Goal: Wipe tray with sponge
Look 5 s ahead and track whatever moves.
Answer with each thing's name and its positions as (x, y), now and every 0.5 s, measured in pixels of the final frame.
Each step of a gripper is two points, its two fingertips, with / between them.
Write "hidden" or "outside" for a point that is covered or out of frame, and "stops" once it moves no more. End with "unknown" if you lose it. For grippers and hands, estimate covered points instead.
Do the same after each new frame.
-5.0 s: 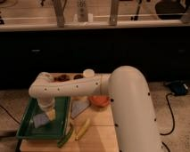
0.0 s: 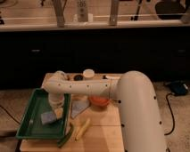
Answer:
blue sponge: (49, 117) (49, 118) (49, 118) (49, 118) (49, 119) (49, 119) (49, 119) (49, 119) (50, 117) (44, 115) (39, 120)
robot's right gripper: (55, 114)/(54, 113) (55, 115)/(54, 113) (55, 115)/(54, 113) (54, 115)/(54, 114) (54, 115)/(54, 114) (55, 116)/(54, 114) (55, 116)/(54, 114) (55, 116)/(54, 114) (55, 114)/(55, 113) (51, 109)/(50, 108) (45, 116)/(44, 115)

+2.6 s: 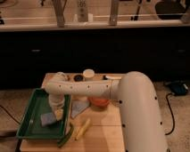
blue sponge: (49, 119) (49, 119) (50, 119) (50, 116) (42, 115) (41, 121) (48, 125) (50, 117) (43, 115) (40, 122) (48, 125)
robot's right gripper: (55, 116)/(54, 114) (55, 116)/(54, 114) (55, 116)/(54, 114) (55, 113)/(55, 111) (48, 110)/(47, 108) (45, 118)/(44, 116) (53, 121)/(52, 120) (55, 113)/(54, 111) (47, 110)/(46, 109) (43, 117)/(42, 116) (54, 121)/(52, 120)

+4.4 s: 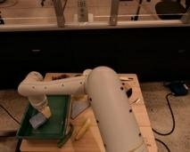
blue sponge: (38, 120) (47, 126) (53, 120) (50, 112) (39, 118) (44, 123) (53, 119) (47, 115) (48, 118) (51, 122) (53, 123)
robot's right gripper: (42, 116)/(41, 115) (51, 121)/(50, 120) (57, 115)/(56, 114) (54, 108)/(53, 107) (42, 112)/(41, 111) (46, 118)/(45, 117) (57, 115)/(56, 113) (53, 109)/(52, 108) (48, 113)/(47, 112) (53, 118)/(51, 117) (57, 118)/(56, 117)

